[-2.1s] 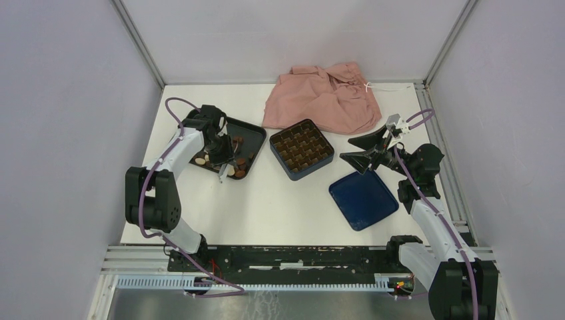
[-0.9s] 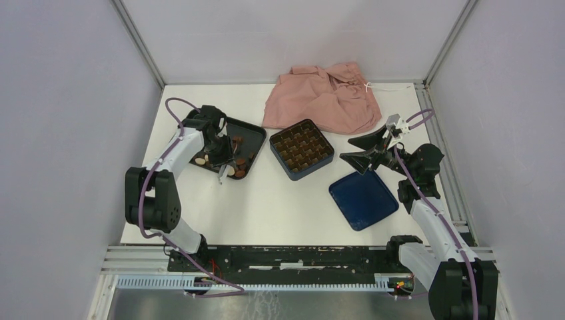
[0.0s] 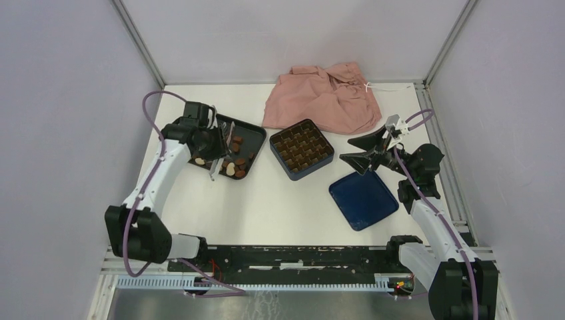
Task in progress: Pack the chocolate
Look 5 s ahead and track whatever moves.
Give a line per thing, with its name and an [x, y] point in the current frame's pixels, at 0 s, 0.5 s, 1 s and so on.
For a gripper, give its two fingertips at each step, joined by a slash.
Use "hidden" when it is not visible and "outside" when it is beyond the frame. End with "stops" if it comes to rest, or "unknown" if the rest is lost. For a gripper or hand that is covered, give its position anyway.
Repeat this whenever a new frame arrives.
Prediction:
metal tongs with white handle: [222, 151] [255, 145] [302, 138] [318, 138] [333, 140] [334, 137] [334, 138] [335, 138] [336, 138] [337, 140] [326, 135]
robot's left gripper: [223, 158]/[231, 156] [263, 152]/[267, 152] [311, 151]/[310, 157] [328, 154]/[326, 160] [341, 156]/[341, 162] [338, 150]/[340, 164] [332, 142]/[338, 162] [337, 144]/[342, 162] [338, 147]/[341, 158] [338, 147]/[342, 155] [330, 144]/[334, 152]
robot's right gripper: [341, 154]/[348, 140] [337, 159]/[343, 141] [335, 138]/[335, 118] [332, 136]/[329, 118] [329, 127]/[327, 118] [327, 121]/[327, 121] [327, 122]/[327, 122] [330, 120]/[330, 120] [330, 121]/[330, 121] [330, 121]/[330, 120] [335, 122]/[332, 115]

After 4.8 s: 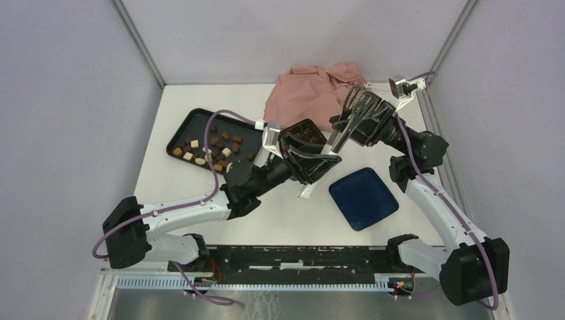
metal tongs with white handle: [337, 141] [303, 125] [278, 118] [273, 120] [275, 125] [273, 128] [268, 134] [242, 143] [221, 161] stops
robot's left gripper: [337, 148]/[341, 156] [307, 131]/[310, 136] [273, 117]/[277, 117] [277, 128]/[284, 125] [281, 129]/[282, 128] [277, 134]/[282, 130] [274, 136]/[277, 135] [242, 145]/[250, 140] [218, 167]/[226, 163] [222, 170]/[229, 167] [223, 163]/[230, 160]
robot's right gripper: [333, 121]/[331, 116] [343, 128]/[340, 117] [342, 141]/[346, 130] [342, 149]/[348, 138] stops

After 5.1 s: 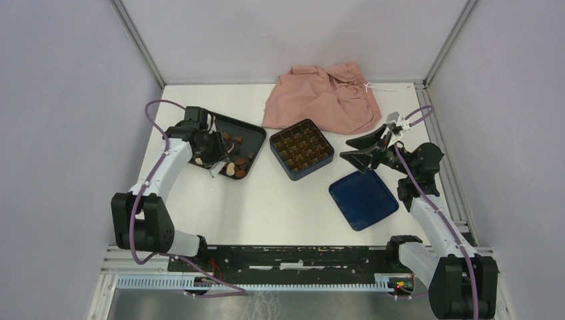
metal tongs with white handle: [222, 159] [223, 158] [224, 157] [225, 152] [246, 150] [265, 152] stops
brown chocolate piece: [235, 148] [235, 148] [236, 144] [238, 134] [266, 126] [284, 131] [276, 136] [274, 140] [274, 141] [274, 141] [277, 144]
robot's left gripper: [223, 163]/[231, 160] [223, 163]/[231, 160] [225, 163]/[231, 161] [224, 156]/[230, 154] [246, 152]/[252, 150] [267, 155]/[273, 154] stops

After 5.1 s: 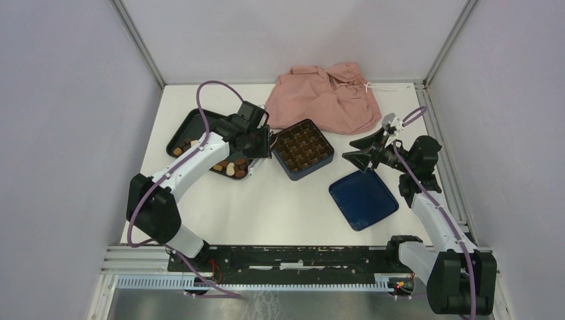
metal tongs with white handle: [261, 154] [261, 151] [228, 148] stops
robot's left gripper: [262, 157]/[271, 156] [262, 153]/[269, 153] [229, 151]/[236, 150] [227, 153]/[235, 152] [223, 151]/[232, 150] [224, 152]/[233, 151] [227, 152]/[237, 152] stops

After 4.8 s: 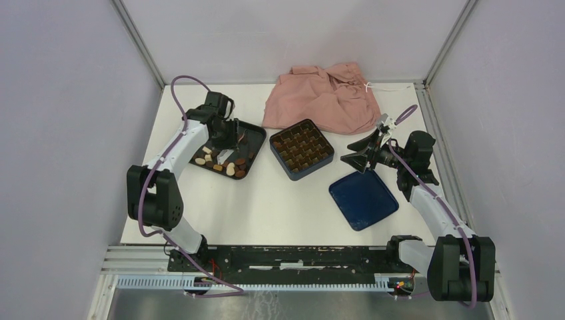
metal tongs with white handle: [230, 149] [231, 149] [231, 149] [241, 149] [257, 150] [273, 151] [276, 149] [276, 149] [275, 149] [262, 151] [225, 155]
brown chocolate piece: [240, 138] [241, 138] [241, 138] [252, 137] [270, 135] [288, 134] hidden hidden hidden hidden [287, 139]
robot's left gripper: [229, 151]/[239, 150] [229, 151]/[239, 151] [230, 152]/[239, 151] [229, 147]/[238, 147] [253, 151]/[262, 152] [271, 152]/[280, 153] [272, 150]/[281, 151] [271, 151]/[281, 152] [270, 151]/[281, 153] [270, 148]/[280, 150] [221, 158]/[231, 156]

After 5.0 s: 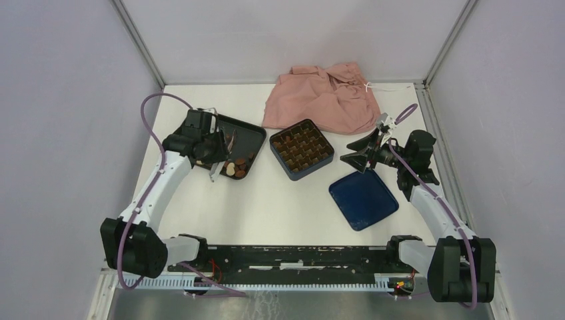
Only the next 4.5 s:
metal tongs with white handle: [222, 156] [221, 151] [221, 148] [221, 149] [221, 149] [222, 149] [227, 148] [234, 147] [253, 145] [276, 146]
brown chocolate piece: [225, 136] [225, 136] [225, 136] hidden hidden hidden hidden [252, 124] [271, 121] [293, 122]
robot's left gripper: [220, 159]/[230, 157] [219, 154]/[228, 152] [217, 150]/[226, 148] [218, 153]/[227, 150] [219, 152]/[228, 150] [223, 152]/[229, 150] [227, 151]/[233, 149] [233, 150]/[239, 149] [264, 149]/[270, 149] [281, 151]/[287, 151]

